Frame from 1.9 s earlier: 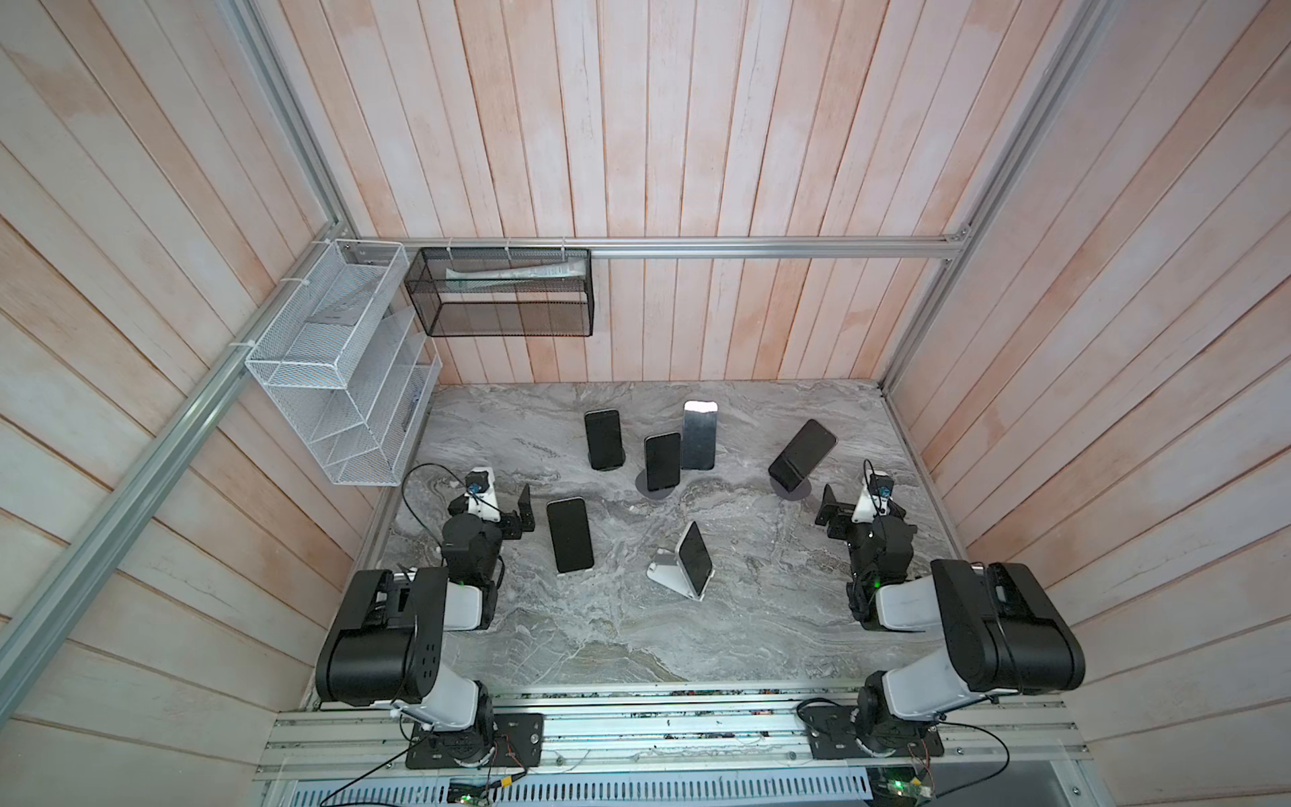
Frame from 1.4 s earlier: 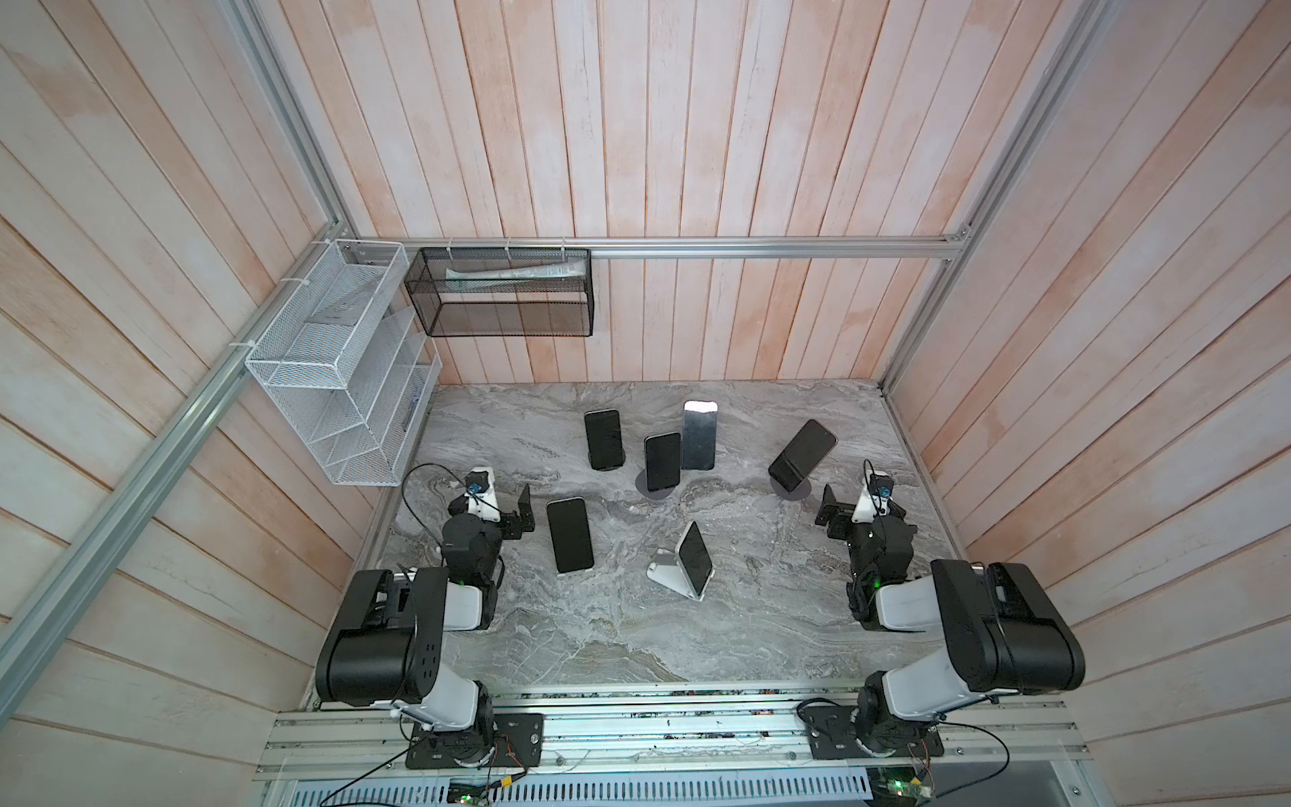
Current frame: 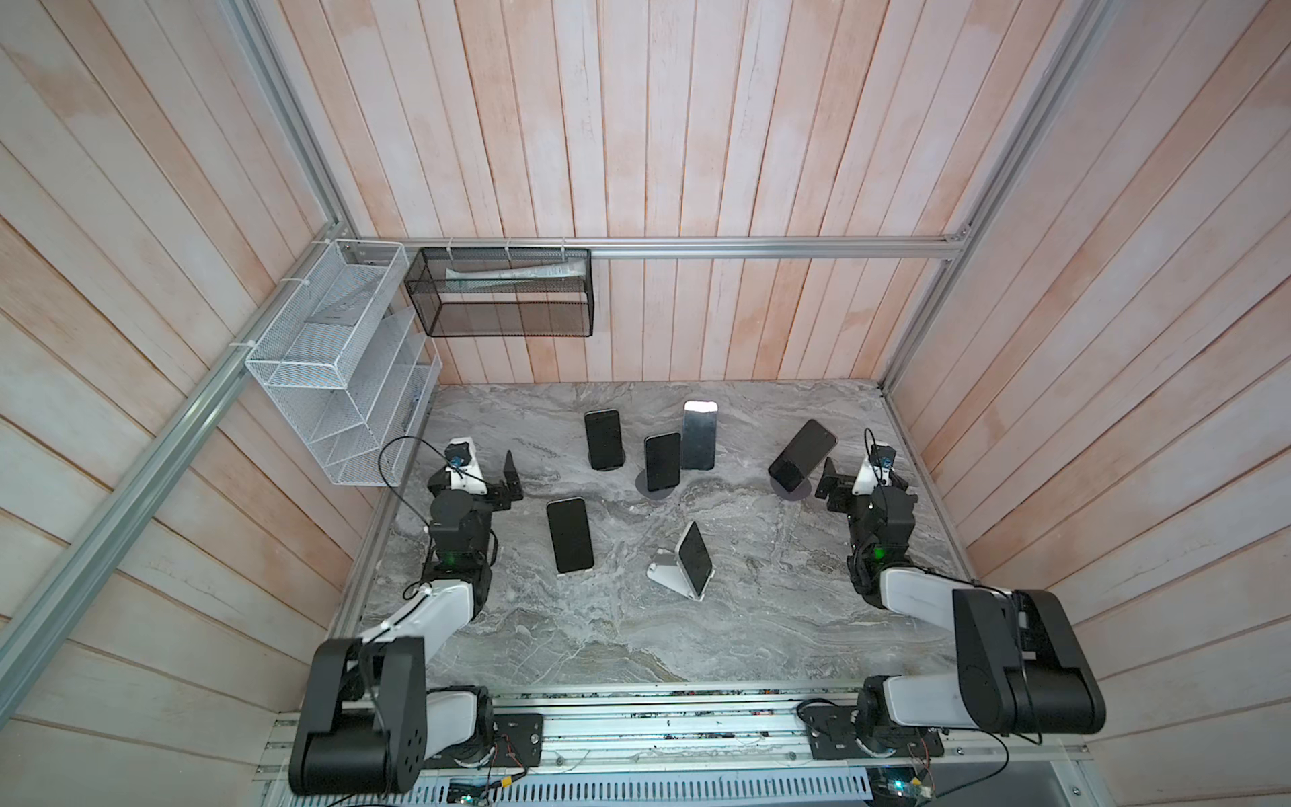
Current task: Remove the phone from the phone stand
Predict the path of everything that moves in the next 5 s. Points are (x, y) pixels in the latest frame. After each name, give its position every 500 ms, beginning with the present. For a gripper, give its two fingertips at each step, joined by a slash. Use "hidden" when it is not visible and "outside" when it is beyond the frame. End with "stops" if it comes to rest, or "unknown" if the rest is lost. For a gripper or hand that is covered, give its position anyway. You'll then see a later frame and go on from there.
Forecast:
left gripper: (448, 452)/(508, 450) (444, 409)/(478, 394) (470, 445)/(506, 434) (481, 497)/(522, 486) (521, 538)/(565, 529) (596, 572)/(627, 584) (636, 608)/(654, 638) (636, 598)/(654, 625) (644, 588)/(660, 615) (649, 581)/(665, 610) (654, 577)/(668, 604)
right gripper: (829, 458)/(885, 458) (814, 455)/(835, 436) (789, 490)/(814, 489) (722, 531)/(753, 525) (706, 537)/(741, 525) (723, 528)/(765, 513) (747, 521)/(792, 513) (760, 516)/(807, 512) (771, 514)/(818, 515) stops

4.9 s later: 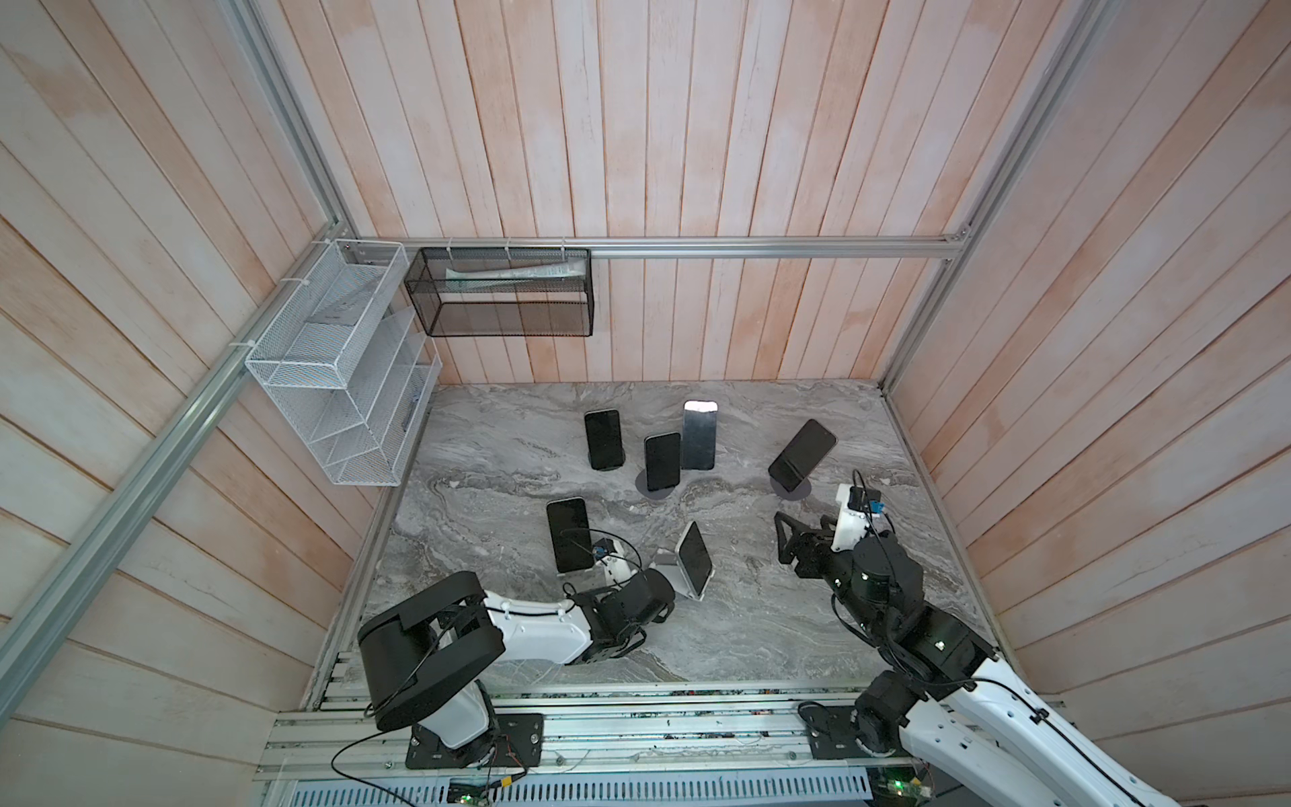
left gripper: (654, 577)/(668, 605) (655, 574)/(668, 598) (658, 567)/(668, 587) (664, 563)/(672, 583) (668, 553)/(674, 575) (621, 512)/(645, 506) (551, 533)/(591, 529) (555, 543)/(597, 535) stops
right gripper: (777, 514)/(825, 518) (775, 516)/(823, 520) (773, 518)/(819, 523) (773, 518)/(819, 523) (769, 518)/(815, 521) (736, 521)/(781, 514) (706, 523)/(746, 514) (681, 527)/(722, 519) (676, 536)/(719, 524) stops

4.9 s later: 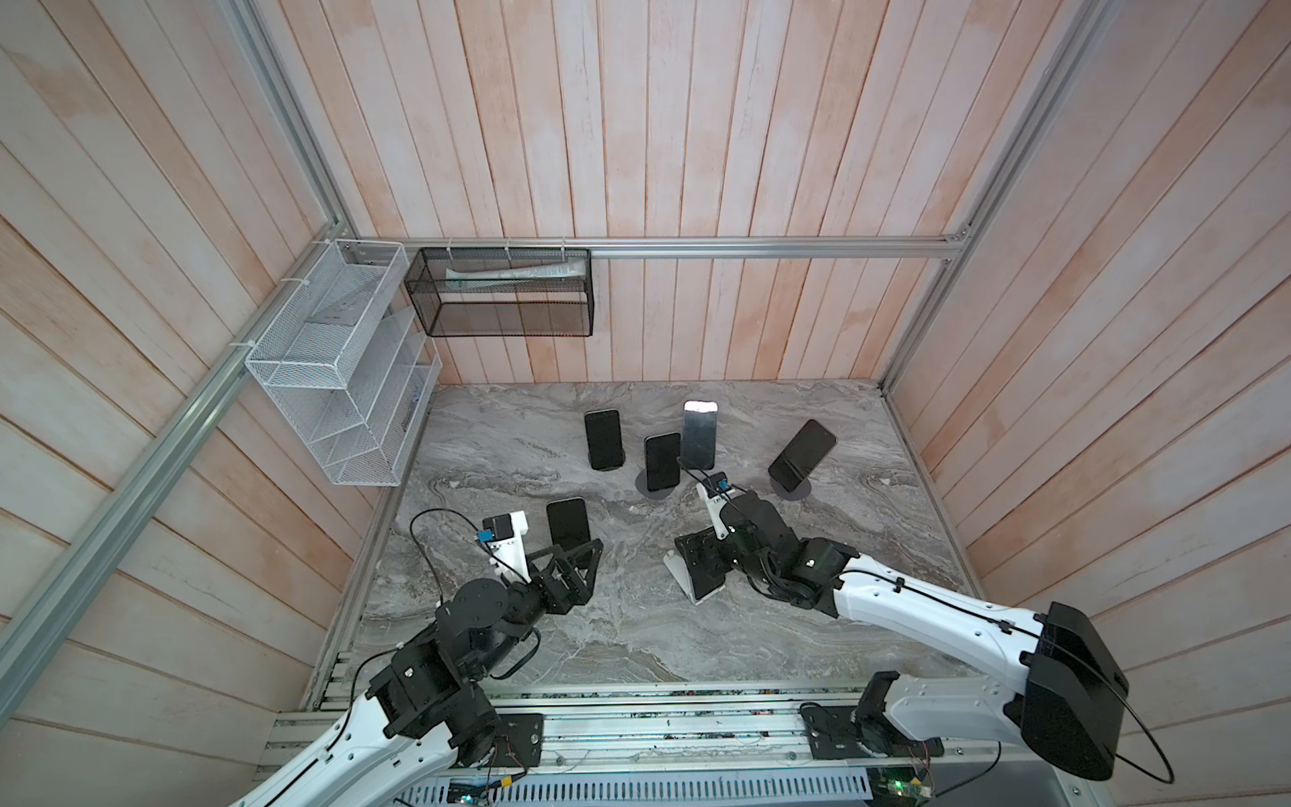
black phone with white edge: (706, 563) (706, 563) (706, 563) (708, 563) (718, 559) (738, 555) (767, 543) (765, 551) (765, 561) (766, 572) (764, 580)
right gripper: (674, 541)/(716, 531) (676, 545)/(718, 535) (676, 547)/(718, 537) (680, 549)/(718, 539) (692, 545)/(730, 535) (714, 541)/(752, 533) (746, 518)/(783, 514) (742, 516)/(783, 514) (740, 521)/(783, 521) (742, 535)/(784, 535) (736, 548)/(780, 547)

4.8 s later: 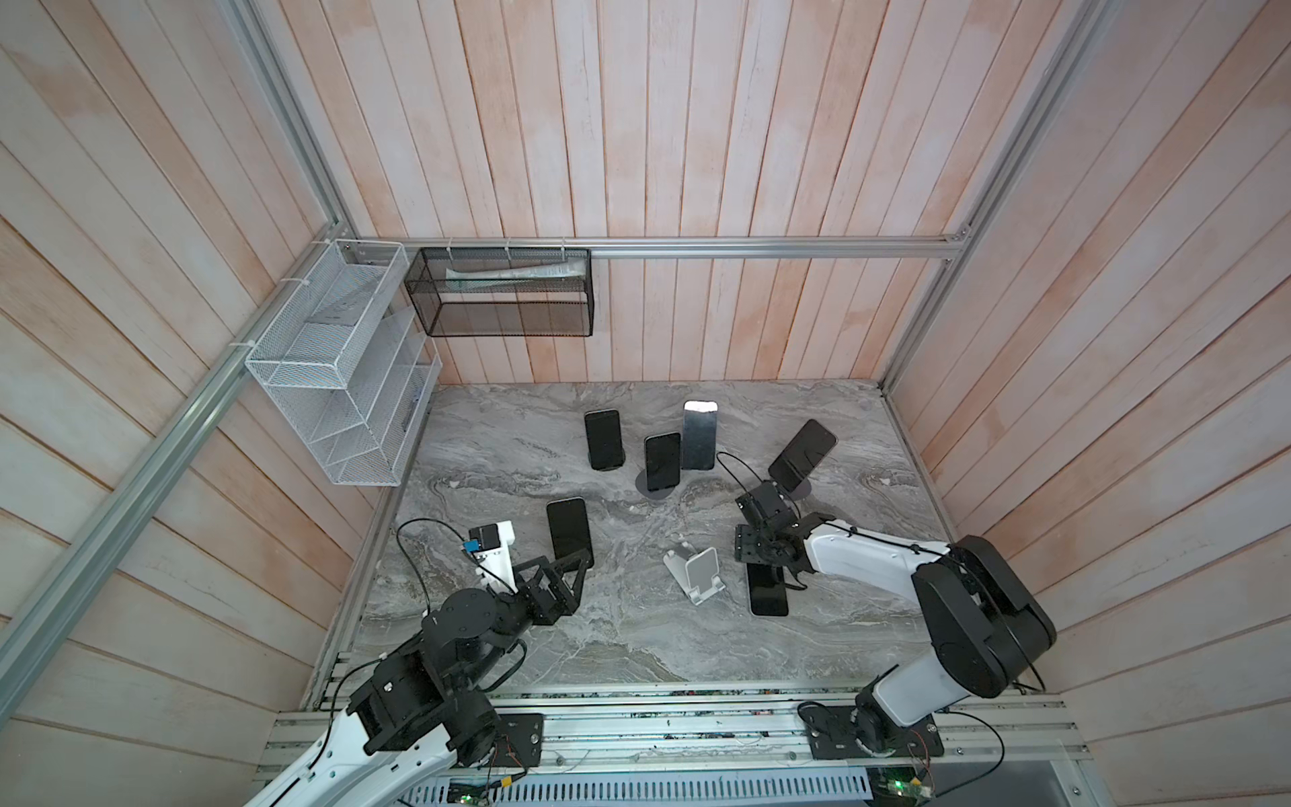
white phone stand: (694, 573) (694, 573) (694, 573) (694, 573) (694, 573) (695, 572) (723, 535) (754, 468) (750, 423) (742, 421) (740, 431)
right gripper: (738, 547)/(783, 547) (730, 549)/(776, 547) (725, 551)/(773, 547) (720, 542)/(767, 538) (699, 534)/(739, 527) (683, 565)/(712, 552) (714, 531)/(740, 524) (744, 465)/(770, 464) (738, 416)/(765, 416) (728, 411)/(756, 411) (726, 421)/(756, 421)

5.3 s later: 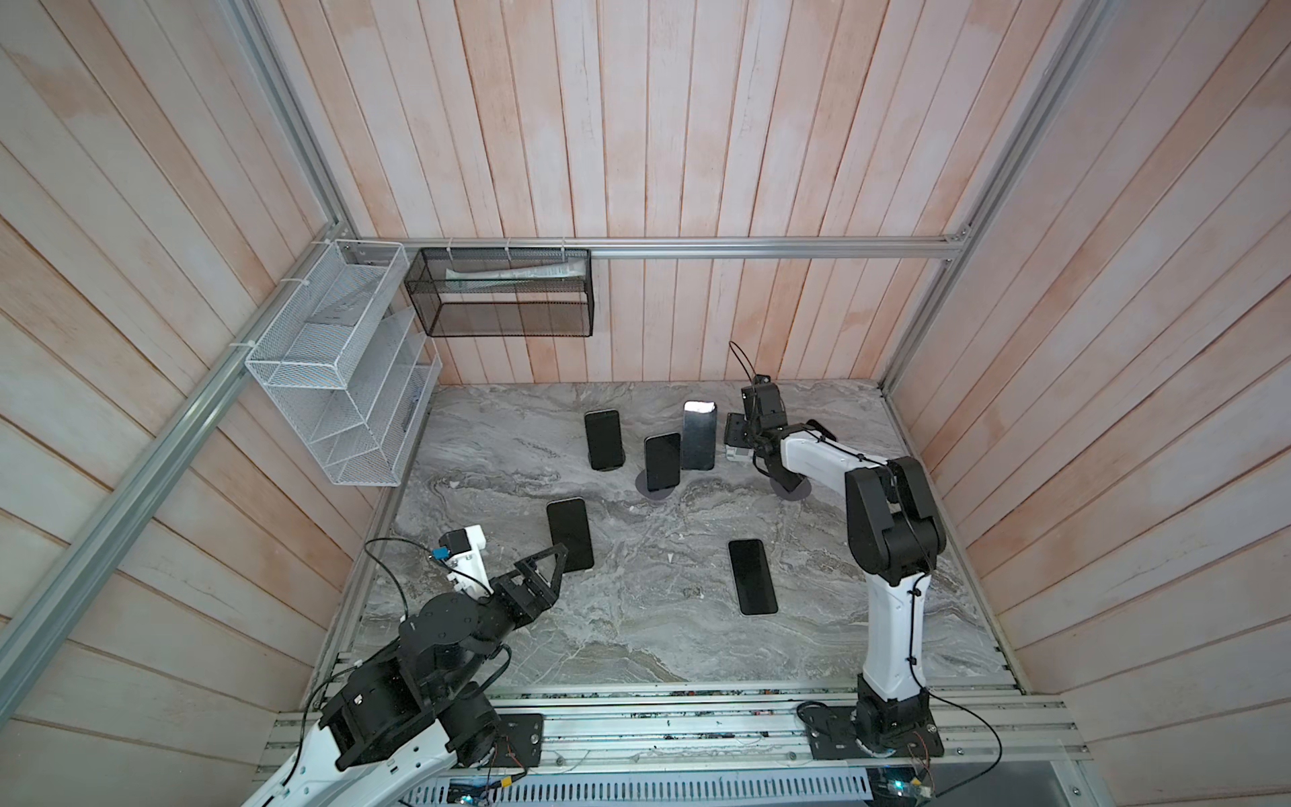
left gripper: (524, 563)/(567, 545) (532, 559)/(574, 542) (549, 547)/(589, 535) (578, 550)/(621, 543) (570, 554)/(613, 546) (568, 557)/(611, 549) (564, 559)/(609, 549) stops
right gripper: (726, 426)/(756, 426) (733, 427)/(768, 430) (765, 436)/(791, 442) (770, 474)/(796, 480) (769, 484)/(799, 490) (769, 485)/(801, 491) (769, 486)/(803, 492) (774, 486)/(806, 492) (779, 486)/(810, 490) (785, 486)/(816, 488) (796, 481)/(826, 483)

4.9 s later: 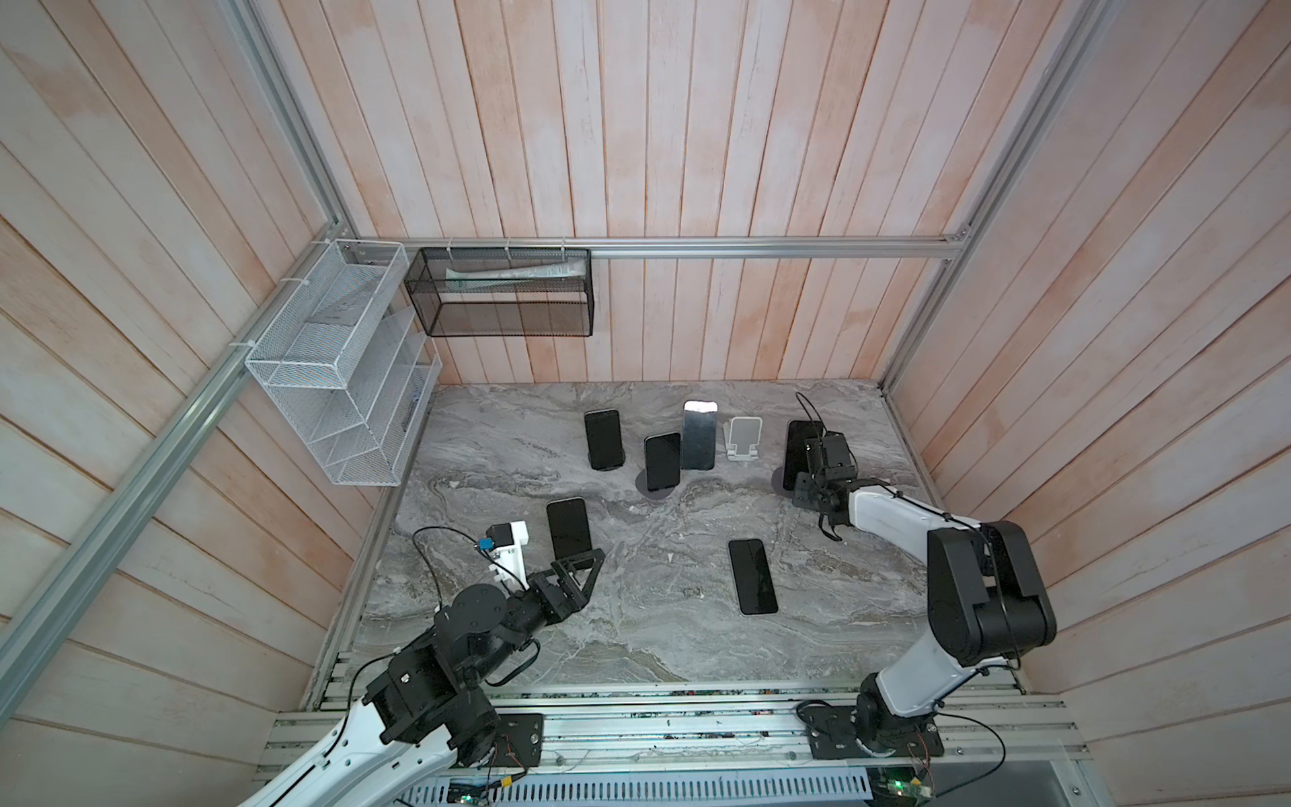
black phone: (803, 456) (803, 456) (803, 456) (803, 456) (803, 456) (803, 456) (803, 454) (801, 435) (794, 431) (753, 467) (715, 520)
left gripper: (559, 563)/(603, 553) (557, 563)/(601, 553) (568, 559)/(614, 553) (573, 565)/(619, 559) (577, 561)/(623, 555) (575, 559)/(621, 553) (568, 559)/(615, 551) (567, 559)/(613, 551) (560, 559)/(606, 551) (544, 566)/(590, 557) (524, 577)/(571, 567)
right gripper: (795, 486)/(825, 488) (802, 458)/(832, 460) (784, 409)/(822, 411) (785, 414)/(825, 416) (783, 420)/(825, 422) (783, 424)/(823, 424) (784, 424)/(821, 424) (787, 408)/(824, 409) (782, 405)/(818, 407) (739, 439)/(776, 440) (698, 493)/(736, 494)

